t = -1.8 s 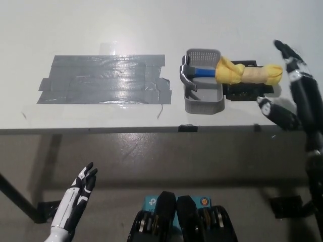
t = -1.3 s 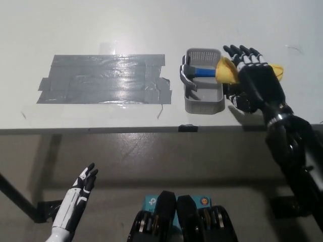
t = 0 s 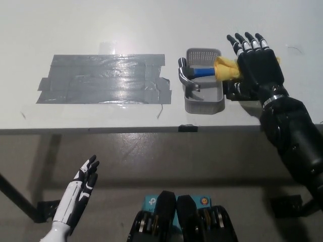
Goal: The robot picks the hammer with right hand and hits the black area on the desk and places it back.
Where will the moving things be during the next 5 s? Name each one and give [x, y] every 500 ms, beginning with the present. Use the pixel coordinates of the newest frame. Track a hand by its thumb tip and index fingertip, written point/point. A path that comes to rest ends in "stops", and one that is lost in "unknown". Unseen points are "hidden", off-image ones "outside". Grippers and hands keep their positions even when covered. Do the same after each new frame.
claw hammer with yellow-wrapped blue handle: [229, 71] [229, 71] [229, 71] [230, 71] [231, 72] [235, 63] [251, 43] [296, 40] [309, 51] [304, 62] [297, 73]
left robot hand: [96, 173]/[95, 155] [97, 172]/[96, 153] [99, 171]/[97, 151] [99, 171]/[98, 151] [99, 171]/[98, 151] [100, 169]/[98, 149] [102, 168]/[99, 147] [104, 168]/[99, 146] [104, 166]/[97, 143] stops
right robot hand: [235, 81]/[228, 36] [234, 92]/[232, 47] [233, 93]/[231, 48] [235, 90]/[232, 54] [239, 87]/[239, 65] [240, 81]/[245, 57] [250, 65]/[262, 35] [293, 62]/[307, 34] [312, 73]/[322, 50] [309, 84]/[316, 60] [301, 93]/[307, 66]

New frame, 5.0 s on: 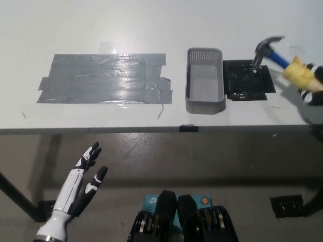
claw hammer with yellow-wrapped blue handle: [297, 73] hidden [286, 69] [277, 85] [282, 59] [279, 57] [276, 77] [281, 81] [286, 78] [285, 77] [280, 77]
left robot hand: [106, 167]/[98, 142] [107, 167]/[99, 143] [105, 166]/[99, 143] [105, 164]/[99, 141] [106, 164]/[100, 140] [106, 164]/[100, 140] [107, 163]/[100, 139] [108, 164]/[101, 139] [107, 163]/[102, 139] [106, 165]/[103, 141] [107, 169]/[105, 147]
right robot hand: [301, 93]/[307, 66] outside [286, 87]/[290, 60] [278, 101]/[280, 74] [285, 76]/[285, 47] [284, 75]/[282, 46] [282, 94]/[277, 63] [287, 74]/[285, 31] [296, 35]/[304, 3] [273, 90]/[288, 53] [227, 204]/[246, 142]

